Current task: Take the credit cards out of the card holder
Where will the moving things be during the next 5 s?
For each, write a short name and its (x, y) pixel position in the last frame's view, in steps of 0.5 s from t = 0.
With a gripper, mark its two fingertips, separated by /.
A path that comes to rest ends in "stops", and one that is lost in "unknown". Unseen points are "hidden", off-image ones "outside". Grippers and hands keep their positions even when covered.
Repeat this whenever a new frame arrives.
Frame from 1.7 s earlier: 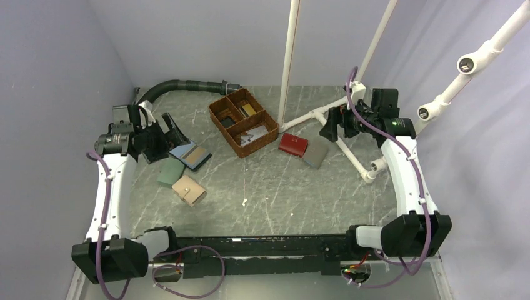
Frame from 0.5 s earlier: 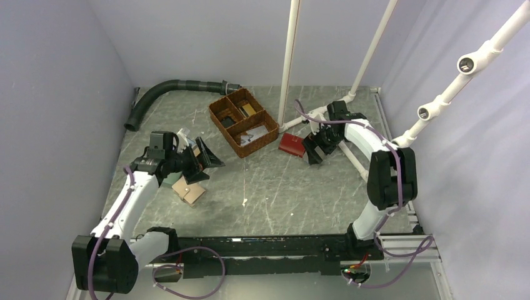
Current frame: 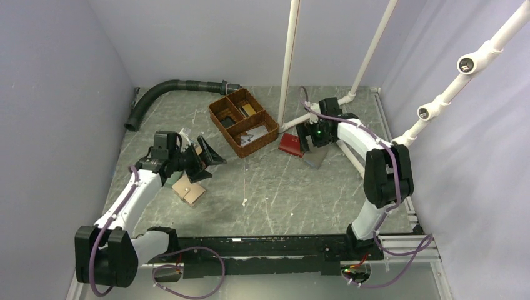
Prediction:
grey card holder: (316, 152) (316, 152) (316, 152) (301, 162) (286, 172) (277, 183) (276, 186) (276, 186) (276, 186) (275, 187) (272, 189)
robot's left gripper: (212, 174)/(225, 161) (214, 173)/(227, 160) (217, 174)/(230, 161) (225, 172)/(238, 161) (237, 175)/(249, 166) (236, 183)/(248, 174) (236, 189)/(250, 180) (243, 189)/(254, 179) (246, 190)/(257, 180) (248, 190)/(259, 181) (253, 186)/(266, 176)
robot's right gripper: (301, 150)/(320, 145) (303, 150)/(324, 149) (306, 157)/(323, 155) (321, 156)/(321, 156) (300, 171)/(301, 170) (284, 187)/(284, 187) (289, 175)/(296, 166) (279, 189)/(284, 176) (276, 186)/(279, 179) (277, 180)/(278, 180) (270, 175)/(270, 175)

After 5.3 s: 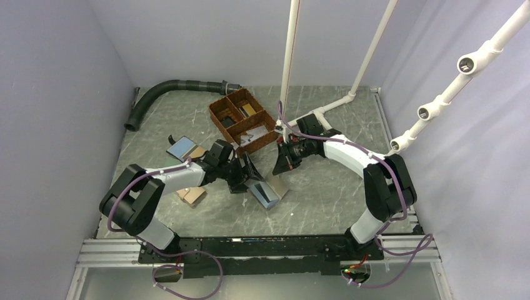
grey card holder: (269, 191) (271, 189) (271, 190) (271, 190) (271, 190) (272, 189) (272, 189) (274, 190) (277, 190) (281, 190) (283, 190)
black credit card: (263, 194) (263, 194) (263, 194) (263, 195) (263, 195) (264, 194) (265, 193) (267, 193) (270, 192) stops
robot's left gripper: (250, 190)/(263, 180) (251, 190)/(260, 183) (250, 192)/(260, 185) (252, 191)/(262, 183) (252, 190)/(262, 183) (251, 190)/(262, 182) (251, 190)/(258, 185) (252, 191)/(262, 184) (255, 189)/(267, 181) (263, 185)/(275, 177) (262, 185)/(274, 178)
robot's right gripper: (274, 172)/(274, 172) (285, 168)/(286, 168) (282, 174)/(290, 165) (273, 188)/(277, 176) (268, 189)/(268, 184) (281, 184)/(282, 183) (281, 183)/(283, 180) (280, 185)/(283, 182) (274, 183)/(282, 173) (274, 186)/(282, 176) (274, 188)/(283, 177)

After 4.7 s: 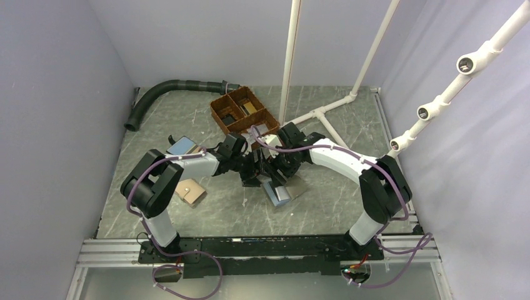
robot's left gripper: (263, 185)/(275, 177) (262, 185)/(274, 177) (259, 188)/(271, 180) (249, 189)/(262, 180) (253, 187)/(265, 178) (268, 180)/(274, 175) (281, 176)/(281, 176) (289, 179)/(289, 179) (293, 181)/(293, 181) (287, 183)/(289, 182) (272, 189)/(278, 186)
robot's right gripper: (274, 186)/(283, 175) (277, 185)/(282, 179) (271, 188)/(279, 179) (271, 186)/(281, 179) (281, 181)/(283, 180) (284, 181)/(284, 181) (285, 178)/(288, 176) (285, 175)/(289, 170) (287, 189)/(287, 188) (296, 183)/(296, 183) (289, 190)/(290, 189)

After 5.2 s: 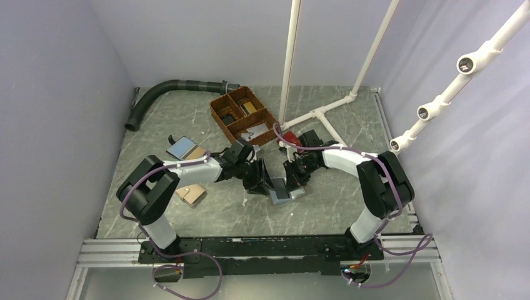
grey card holder: (286, 190) (273, 189) stops
black credit card: (281, 189) (266, 186) (263, 185) (263, 185) (264, 185) (265, 185) (265, 186) (266, 186) (267, 186) stops
robot's left gripper: (267, 193)/(275, 189) (258, 193)/(267, 189) (243, 178)/(259, 174) (250, 180)/(261, 178) (254, 185)/(263, 183) (258, 186)/(264, 184) (260, 183)/(266, 182) (262, 183)/(268, 181) (265, 182)/(268, 182) (267, 185)/(272, 184) (273, 183)/(275, 183)
robot's right gripper: (286, 191)/(287, 190) (271, 189)/(272, 188) (271, 186)/(272, 185) (273, 184)/(275, 183) (273, 184)/(275, 184) (273, 186)/(274, 185) (273, 186)/(274, 185) (273, 186)/(274, 185) (272, 186)/(274, 185) (274, 186)/(275, 185) (277, 186)/(278, 185)

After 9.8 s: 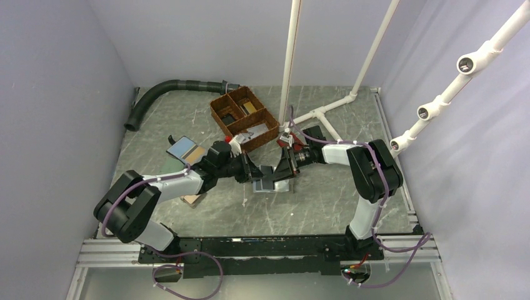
grey card holder: (272, 182) (273, 177) (273, 175) (274, 178) (275, 181) (275, 182) (275, 184) (276, 185) (273, 186) (269, 189) (266, 191)
robot's left gripper: (266, 175)/(266, 175) (266, 172)/(266, 172) (266, 169)/(266, 169) (266, 172)/(266, 172) (265, 176)/(267, 175) (265, 178)/(267, 177) (262, 182)/(264, 180) (260, 184)/(260, 184) (259, 184)/(259, 184) (255, 188)/(255, 188) (253, 190)/(253, 190)

